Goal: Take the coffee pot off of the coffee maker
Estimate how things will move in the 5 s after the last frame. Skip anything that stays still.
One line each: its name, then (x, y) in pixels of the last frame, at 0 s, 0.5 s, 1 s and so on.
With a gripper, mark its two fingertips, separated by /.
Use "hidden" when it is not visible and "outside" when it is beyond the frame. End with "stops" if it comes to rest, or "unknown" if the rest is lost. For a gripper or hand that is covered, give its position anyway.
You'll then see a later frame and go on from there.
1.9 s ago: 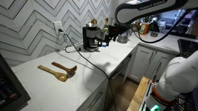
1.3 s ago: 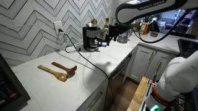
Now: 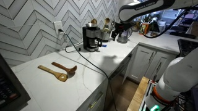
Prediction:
gripper: (119, 37)/(114, 41) (119, 37)/(114, 41) (115, 38)/(109, 41) (108, 38)/(103, 42) (105, 38)/(101, 41) (103, 38)/(98, 41) (100, 39)/(97, 41) (98, 40)/(97, 41) (98, 40)/(97, 41) (99, 40)/(97, 41) (100, 41)/(98, 42)

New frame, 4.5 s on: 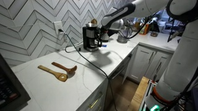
glass coffee pot with black handle: (95, 43) (96, 43) (96, 43) (97, 43) (97, 44) (99, 44) (100, 44) (100, 45) (101, 45) (103, 44) (105, 45)
gripper: (99, 40)/(97, 41) (100, 41)/(98, 42) (100, 41)/(99, 42) (101, 42)/(100, 42) (102, 42)/(100, 43) (103, 42)/(102, 43) (103, 42)/(102, 43) (104, 42)/(103, 43) (106, 42)/(104, 43) (107, 42)/(106, 43) (110, 42)/(108, 43)

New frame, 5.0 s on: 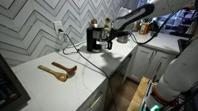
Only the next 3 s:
glass coffee pot with black handle: (105, 45) (107, 45) (110, 46) (112, 47) (113, 48) stops
gripper: (110, 42)/(108, 43) (112, 43)/(110, 44) (114, 44)/(112, 44) (116, 45)/(114, 45) (117, 47)/(115, 48) (119, 46)/(114, 47) (122, 38)/(116, 40)

